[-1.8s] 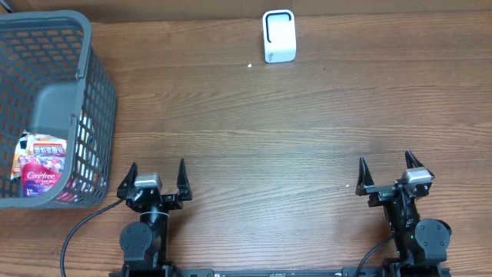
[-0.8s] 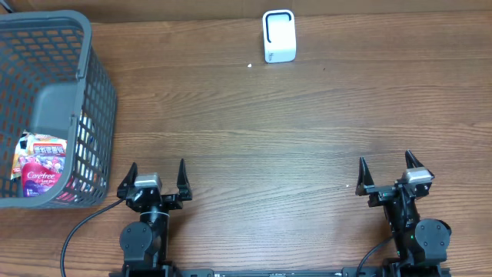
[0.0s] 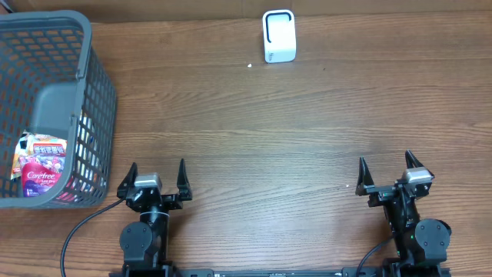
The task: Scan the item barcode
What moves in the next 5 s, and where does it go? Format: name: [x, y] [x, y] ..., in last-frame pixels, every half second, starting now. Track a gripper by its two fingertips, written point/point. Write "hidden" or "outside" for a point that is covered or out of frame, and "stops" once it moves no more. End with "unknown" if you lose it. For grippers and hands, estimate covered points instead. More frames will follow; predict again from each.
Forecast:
robot's left gripper: [137, 165]/[177, 161] [137, 165]/[177, 161] [137, 165]/[177, 161] [137, 165]/[177, 161] [137, 165]/[177, 161] [158, 149]/[197, 161] [112, 152]/[170, 162] [109, 113]/[164, 118] [28, 87]/[87, 64] outside outside

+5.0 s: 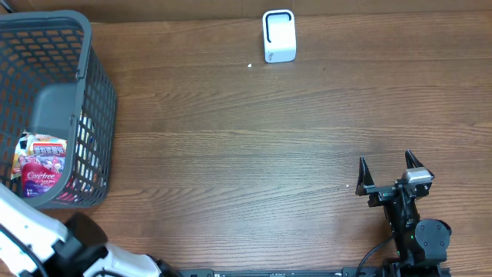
pink and purple Carefree pack: [46, 178] [46, 178] [46, 178] [46, 178] [46, 178] [46, 178] [46, 178] [46, 178] [46, 178] [47, 177] [36, 163]
yellow printed packet: [51, 154] [51, 154] [51, 154] [51, 154] [51, 154] [51, 154] [51, 154] [51, 154] [52, 154] [55, 155] [47, 143]
robot's left gripper: outside outside/[7, 102] [5, 154]/[24, 114] [38, 167]/[58, 133] [40, 173]/[60, 141] [54, 164]/[55, 162] [51, 160]/[51, 160] [13, 141]/[27, 116] [46, 169]/[65, 135] [48, 183]/[58, 162] [49, 170]/[50, 169]

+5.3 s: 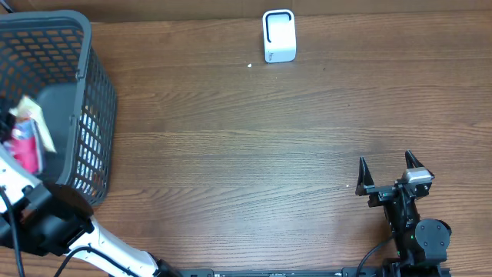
pink and purple Carefree pack: [22, 148] [22, 100] [32, 137] [44, 141] [48, 145] [48, 152] [48, 154] [46, 156] [45, 158] [44, 161] [43, 163]
yellow printed packet: [34, 126] [35, 77] [46, 122] [58, 129] [61, 136] stops
robot's left gripper: [11, 139]/[12, 138] [6, 83]/[7, 82] [20, 125]/[20, 124] [39, 130]/[40, 130] [55, 136]/[60, 129] [47, 140]/[58, 129] [51, 156]/[64, 142] [56, 153]/[56, 152] [39, 119]/[39, 119] [43, 155]/[56, 141] [36, 172]/[52, 154]

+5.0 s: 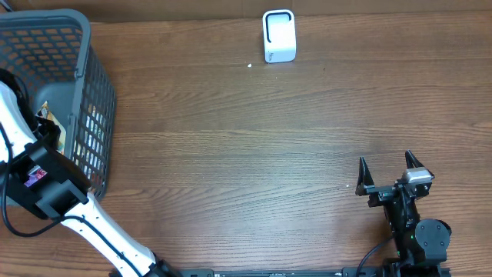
pink and purple Carefree pack: [43, 163] [43, 164] [42, 166] [40, 168] [40, 165] [48, 144] [51, 138] [52, 138] [49, 125] [50, 95] [76, 115]
yellow printed packet: [60, 134] [60, 134] [59, 134] [59, 134] [61, 131] [68, 117] [71, 111] [70, 109] [70, 100] [69, 106] [63, 114]
robot's left gripper: [36, 172]/[52, 154] [51, 166]/[51, 166] [35, 142]/[35, 141] [38, 165]/[42, 160] [33, 169]/[41, 157] [38, 160]/[53, 140] [49, 151]/[69, 127] [60, 145]/[60, 144] [57, 127]/[57, 127] [31, 78]/[32, 78] [53, 43]/[53, 43]

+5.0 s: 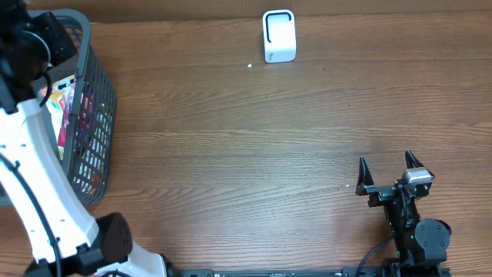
pink and purple Carefree pack: [76, 115] [76, 115] [76, 119] [73, 130] [67, 140] [64, 142] [64, 142] [63, 142] [53, 126] [42, 89] [97, 60]
yellow printed packet: [63, 114] [63, 114] [63, 114] [62, 115] [60, 121] [57, 123] [57, 123] [55, 125] [50, 123] [44, 122] [41, 122]
grey plastic basket: [50, 108] [50, 108] [50, 108] [50, 108] [50, 107] [49, 106] [49, 105] [49, 105] [46, 101] stops
robot's left gripper: [53, 43]/[53, 43] [9, 98]/[36, 69] [68, 117]/[92, 95] [79, 128]/[98, 112] [72, 135]/[88, 123] [48, 140]/[79, 115] [63, 150]/[92, 126] [75, 142]/[76, 141] [58, 121]/[59, 120] [7, 78]/[9, 76] [96, 27]/[98, 25]

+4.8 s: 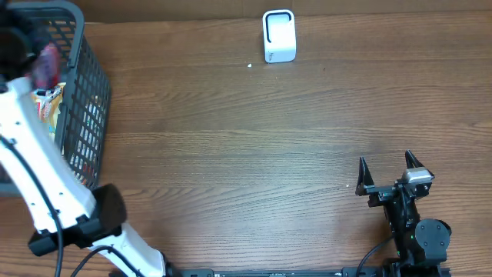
pink and purple Carefree pack: [40, 68] [181, 48] [241, 101] [259, 119] stops
robot's left gripper: [22, 46]/[24, 44] [184, 42]/[186, 41] [244, 93]/[246, 93] [234, 98]/[269, 94] [133, 55]/[175, 39] [2, 95]/[37, 59] outside/[22, 71] [24, 113]/[52, 93] [30, 117]/[60, 99] [35, 121]/[64, 104] [31, 114]/[61, 98]

